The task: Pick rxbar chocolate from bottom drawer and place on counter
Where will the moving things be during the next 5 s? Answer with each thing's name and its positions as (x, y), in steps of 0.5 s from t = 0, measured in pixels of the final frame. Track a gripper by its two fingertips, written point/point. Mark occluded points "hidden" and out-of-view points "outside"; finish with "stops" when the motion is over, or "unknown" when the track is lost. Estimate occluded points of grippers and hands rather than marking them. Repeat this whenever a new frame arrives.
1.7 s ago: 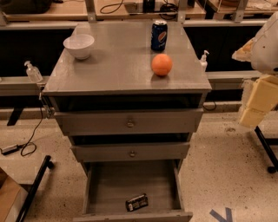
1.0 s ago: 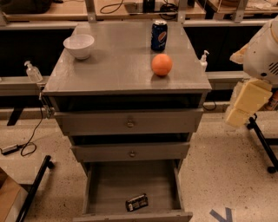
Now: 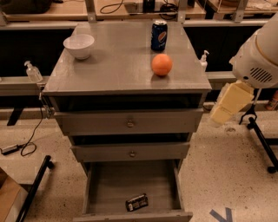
robot gripper: (212, 124)/(229, 62) (195, 134)/(218, 84) (186, 141)/(209, 98) (180, 145)/(202, 108) (171, 150)/(196, 116) (162, 155)/(189, 126) (159, 156)/(187, 130) (157, 158)/(189, 134) (150, 163)/(193, 147) (148, 165)/(191, 160) (146, 167)/(187, 165)

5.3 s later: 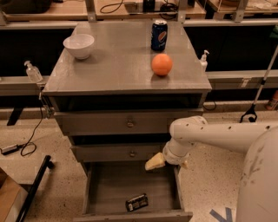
robot gripper: (146, 168)/(186, 168) (141, 172)/(180, 175) (137, 178)/(175, 182) (134, 183)/(170, 187) (132, 185)/(167, 190) (130, 185)/(165, 191) (129, 186)/(162, 193) (126, 189)/(159, 196) (123, 192)/(155, 200) (120, 196)/(153, 205) (123, 200)/(150, 206)

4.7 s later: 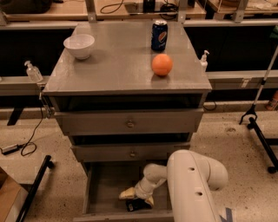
black rxbar chocolate bar: (137, 202) (136, 203) (136, 204) (121, 198) stops
robot gripper: (119, 197)/(152, 206) (125, 201)/(149, 206) (130, 205)/(145, 206) (133, 206)/(136, 207) (129, 206)/(134, 208) (122, 200)/(138, 208) (121, 197)/(144, 209) (121, 197)/(145, 209) (121, 198)/(146, 209) (121, 198)/(147, 210) (122, 200)/(147, 210)

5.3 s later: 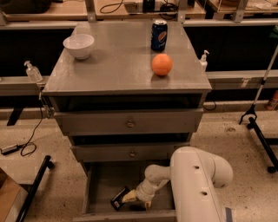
black rxbar chocolate bar: (121, 198) (121, 198) (121, 198) (121, 198) (121, 198) (121, 198) (121, 198) (121, 198) (121, 198) (116, 199) (101, 201)
robot gripper: (122, 201)/(148, 210) (112, 201)/(145, 205) (98, 196)/(134, 193) (97, 198)/(132, 192) (94, 191)/(129, 189) (92, 187)/(128, 187) (95, 184)/(129, 188) (98, 183)/(130, 193) (102, 184)/(131, 196) (108, 187)/(128, 198) (115, 191)/(119, 195)

